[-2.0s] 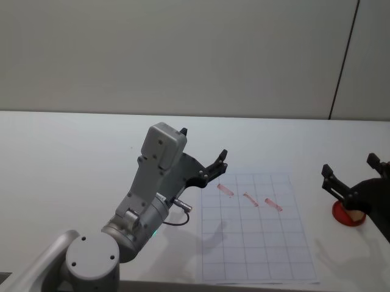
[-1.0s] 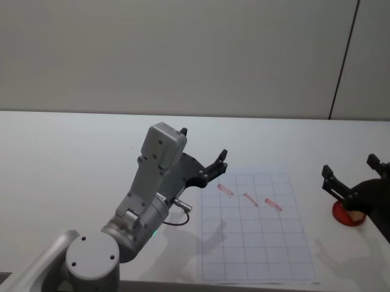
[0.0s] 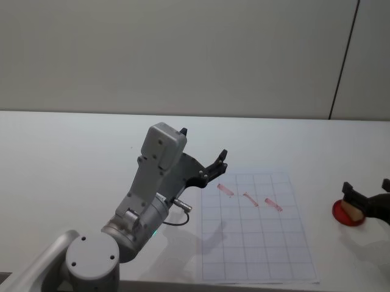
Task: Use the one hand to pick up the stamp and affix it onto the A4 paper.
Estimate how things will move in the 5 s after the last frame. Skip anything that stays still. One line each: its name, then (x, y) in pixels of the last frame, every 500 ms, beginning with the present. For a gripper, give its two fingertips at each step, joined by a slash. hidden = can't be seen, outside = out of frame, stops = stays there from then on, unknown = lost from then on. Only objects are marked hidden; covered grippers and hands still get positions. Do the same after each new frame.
robot's right gripper: (344, 186)/(382, 182) (353, 186)/outside (349, 196)/(387, 191) (342, 202)/(379, 197) (337, 205)/(373, 199) (333, 203)/(369, 198) (334, 202)/(365, 198) (342, 201)/(356, 199) (345, 200)/(353, 199) stops

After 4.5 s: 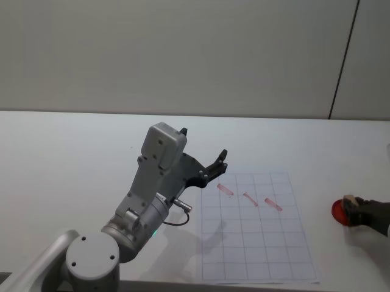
wooden stamp: (352, 208) (351, 207) (335, 196) (314, 182) (297, 176) (283, 184) (269, 192) (258, 197) (252, 199) (246, 201) (240, 203)
robot's right gripper: (345, 203)/(353, 201) (343, 203)/(351, 201) (338, 188)/(346, 186) (314, 171)/(321, 168) (283, 171)/(289, 167) (263, 180)/(268, 175) (261, 188)/(266, 183) (252, 196)/(257, 191) (245, 198)/(250, 193) (239, 199)/(244, 194) (233, 201)/(238, 196)

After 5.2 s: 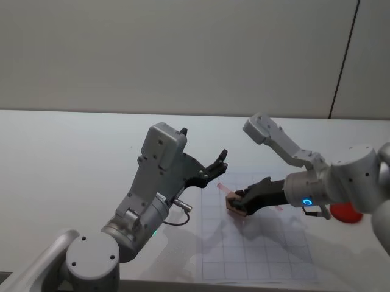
wooden stamp: (237, 204) (234, 206) (231, 207) (231, 209) (232, 213) (234, 216) (237, 210) (241, 187) (260, 171) (288, 168) (322, 176)
A4 grid paper: (251, 224) (251, 225) (250, 225) (250, 227) (250, 230) (252, 233) (255, 227) (257, 221) stops
robot's right gripper: (231, 202)/(235, 197) (226, 203)/(231, 198) (224, 205)/(229, 200) (224, 208)/(229, 203) (227, 214)/(231, 209) (229, 220)/(234, 215) (231, 217)/(236, 211) (235, 189)/(241, 184) (245, 161)/(251, 157) (282, 166)/(289, 163) (315, 175)/(322, 172)

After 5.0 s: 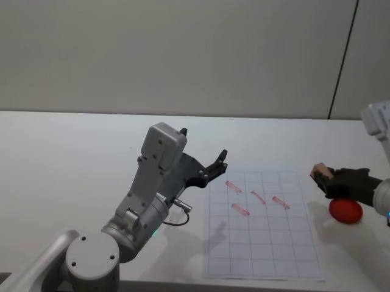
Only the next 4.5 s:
wooden stamp: (322, 176) (336, 184) (348, 195) (354, 201) (354, 200) (353, 202) stops
robot's right gripper: (315, 175)/(322, 172) (331, 183)/(338, 180) (342, 194)/(350, 191) (348, 198)/(355, 195) (347, 197)/(355, 195) (344, 199)/(354, 195) (335, 201)/(361, 193) (326, 192)/(359, 180) (312, 170)/(344, 154) (302, 158)/(335, 140)

